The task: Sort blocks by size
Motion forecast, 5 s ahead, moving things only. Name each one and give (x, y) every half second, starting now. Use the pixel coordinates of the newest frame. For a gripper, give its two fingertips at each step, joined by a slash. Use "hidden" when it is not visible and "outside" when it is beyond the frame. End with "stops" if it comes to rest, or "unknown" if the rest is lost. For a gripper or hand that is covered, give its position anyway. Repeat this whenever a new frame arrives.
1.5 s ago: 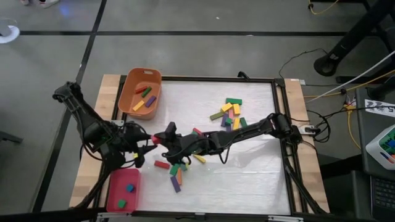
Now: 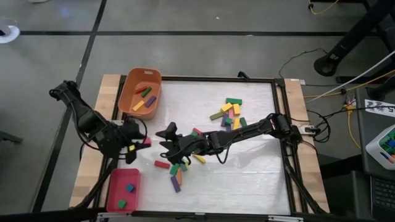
red cube: (147, 141) hidden hidden hidden hidden hidden hidden hidden hidden (133, 180) (133, 180)
green cube: (194, 134) hidden hidden hidden hidden hidden hidden hidden hidden (155, 124) (153, 123)
robot's left gripper: (148, 141)/(149, 146) (125, 168)/(124, 173) (126, 174)/(126, 180) (127, 175)/(128, 180) (126, 176)/(127, 181) (128, 174)/(128, 183) (126, 174)/(126, 183) (127, 174)/(127, 183) (138, 160)/(140, 168) (141, 140)/(145, 147) (145, 126)/(150, 131)
robot's right gripper: (160, 143)/(156, 134) (178, 143)/(173, 134) (189, 141)/(183, 132) (192, 141)/(186, 133) (196, 142)/(188, 134) (195, 141)/(188, 134) (197, 137)/(189, 129) (196, 137)/(192, 133) (183, 138)/(179, 134) (160, 126)/(157, 122) (155, 124)/(154, 119)

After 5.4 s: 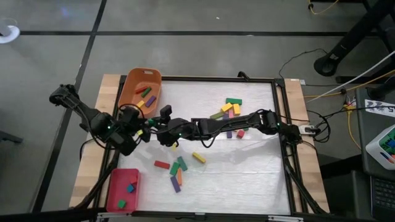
green cube: (151, 122) hidden hidden hidden hidden hidden (129, 200) stops
long red block: hidden hidden hidden hidden hidden hidden hidden (168, 104) (164, 93) (161, 93) hidden
robot's left gripper: (148, 119)/(154, 123) (150, 117)/(156, 120) (151, 119)/(155, 121) (138, 151)/(139, 155) (133, 182)/(132, 188) (131, 183)/(130, 193) (139, 174)/(138, 184) (146, 167)/(144, 176) (152, 161)/(150, 170) (153, 159)/(152, 168) (165, 133)/(164, 141)
robot's right gripper: (154, 124)/(153, 118) (152, 123)/(151, 117) (152, 126)/(150, 118) (172, 129)/(170, 121) (195, 137)/(193, 129) (200, 136)/(199, 128) (192, 128)/(192, 127) (165, 97)/(166, 95) (162, 89)/(164, 87) (156, 87)/(156, 87) (173, 78)/(173, 77)

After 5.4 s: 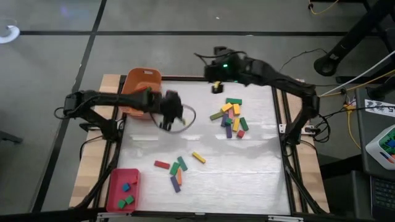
long red block: hidden (173, 101) hidden hidden (171, 101) hidden hidden hidden hidden (149, 94) (149, 94)
robot's left gripper: (179, 107)/(177, 115) (177, 96)/(175, 103) (177, 99)/(174, 106) (176, 97)/(174, 103) (172, 97)/(170, 104) (173, 99)/(172, 102) (174, 94)/(173, 98) (154, 92)/(155, 95) (143, 83)/(147, 88) (145, 81)/(150, 87) (147, 80)/(152, 86)
robot's right gripper: (206, 67)/(206, 66) (234, 82)/(234, 81) (235, 99)/(235, 98) (236, 107)/(236, 106) (233, 109)/(233, 108) (228, 109)/(228, 109) (223, 113)/(223, 112) (216, 124)/(214, 119) (208, 138)/(206, 132) (204, 151)/(202, 144) (203, 160)/(202, 153)

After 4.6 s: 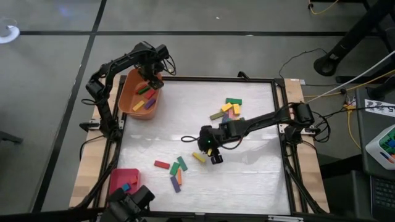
long yellow block: (199, 157) (199, 157) (199, 157) (198, 157) (196, 155) hidden (202, 102) (197, 101) (196, 101) hidden hidden
robot's left gripper: (146, 81)/(151, 86) (147, 80)/(152, 86) (147, 80)/(152, 86) (152, 82)/(156, 87) (164, 83)/(167, 88) (180, 86)/(181, 92) (188, 89)/(187, 96) (197, 97)/(195, 105) (196, 96)/(195, 103) (195, 97)/(194, 98) (184, 95)/(184, 97)
robot's right gripper: (204, 153)/(202, 147) (203, 161)/(202, 154) (202, 163)/(202, 157) (202, 161)/(202, 156) (201, 155)/(201, 152) (204, 129)/(204, 127) (208, 104)/(208, 102) (203, 101)/(203, 99) (201, 100)/(201, 98) (200, 100)/(200, 97) (204, 105)/(204, 98)

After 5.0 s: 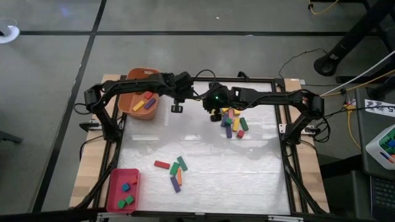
robot's left gripper: (184, 95)/(184, 97) (161, 81)/(161, 83) (146, 81)/(147, 83) (143, 79)/(145, 83) (143, 79)/(145, 83) (143, 79)/(145, 83) (143, 79)/(146, 83) (143, 79)/(146, 83) (149, 78)/(151, 81) (151, 72)/(154, 75) (163, 98)/(165, 100)
robot's right gripper: (204, 105)/(204, 98) (222, 114)/(220, 107) (225, 120)/(224, 113) (228, 124)/(228, 117) (228, 123)/(228, 116) (228, 123)/(228, 116) (228, 122)/(228, 115) (228, 123)/(228, 117) (227, 122)/(227, 118) (226, 120)/(225, 116) (232, 115)/(230, 110)

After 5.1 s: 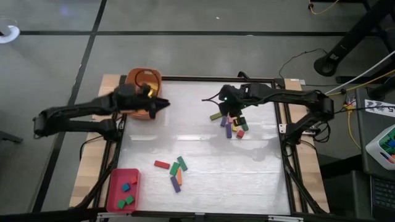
green cube: hidden (201, 109) (192, 111) (189, 111) (186, 111) (183, 110) (182, 111) (183, 112) hidden (125, 174) (129, 181)
robot's left gripper: (169, 102)/(170, 104) (180, 109)/(181, 111) (184, 113)/(185, 115) (184, 110)/(186, 114) (183, 110)/(186, 113) (185, 109)/(188, 112) (187, 110)/(189, 112) (184, 114)/(185, 116) (147, 159)/(148, 161) (126, 174)/(130, 176) (134, 174)/(137, 176)
robot's right gripper: (227, 113)/(226, 108) (199, 112)/(198, 107) (192, 114)/(191, 109) (191, 112)/(190, 107) (186, 113)/(185, 108) (183, 113)/(182, 108) (183, 115)/(182, 109) (191, 117)/(188, 108) (208, 119)/(203, 111) (205, 129)/(200, 121) (210, 129)/(205, 122)

